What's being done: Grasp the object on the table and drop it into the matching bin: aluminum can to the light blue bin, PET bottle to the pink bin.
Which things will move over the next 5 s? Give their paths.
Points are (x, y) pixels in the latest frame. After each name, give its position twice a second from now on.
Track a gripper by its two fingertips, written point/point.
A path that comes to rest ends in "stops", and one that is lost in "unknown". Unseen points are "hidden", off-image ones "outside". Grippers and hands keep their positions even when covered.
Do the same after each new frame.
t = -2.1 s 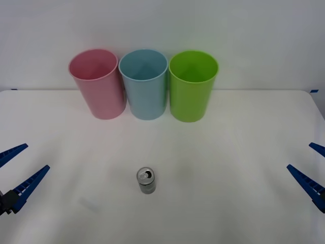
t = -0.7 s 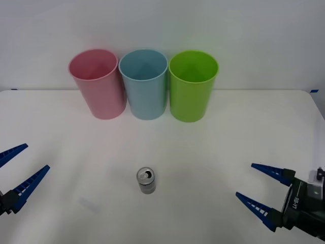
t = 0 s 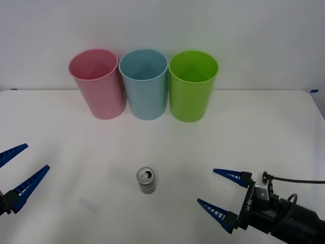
silver aluminum can: (146, 180) (146, 180) (146, 180) (146, 180) (146, 180) (146, 180) (146, 180) (145, 178) (151, 170) (164, 153) (167, 125)
robot's right gripper: (199, 198)/(213, 171) (173, 196)/(188, 168) (154, 195)/(170, 167) (144, 194)/(160, 165) (136, 194)/(152, 165) (130, 193)/(146, 164) (132, 188)/(144, 166) (138, 177)/(139, 175) (141, 168)/(142, 166) (154, 154)/(155, 152) (162, 122)/(164, 121)

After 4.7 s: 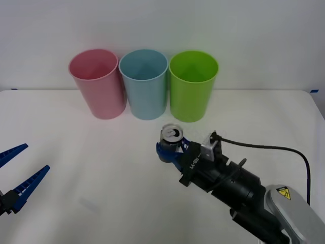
silver aluminum can: (170, 143) (164, 109) (158, 76) (154, 63) (151, 53) (147, 43) hidden hidden hidden hidden hidden
robot's right gripper: (159, 140)/(161, 138) (161, 103)/(163, 101) (150, 69)/(152, 68) (142, 47)/(145, 46) (140, 36)/(142, 36) (142, 38)/(144, 37) (133, 39)/(152, 36) (126, 42)/(157, 36) (136, 59)/(167, 48) (155, 88)/(183, 70) (177, 113)/(202, 92)

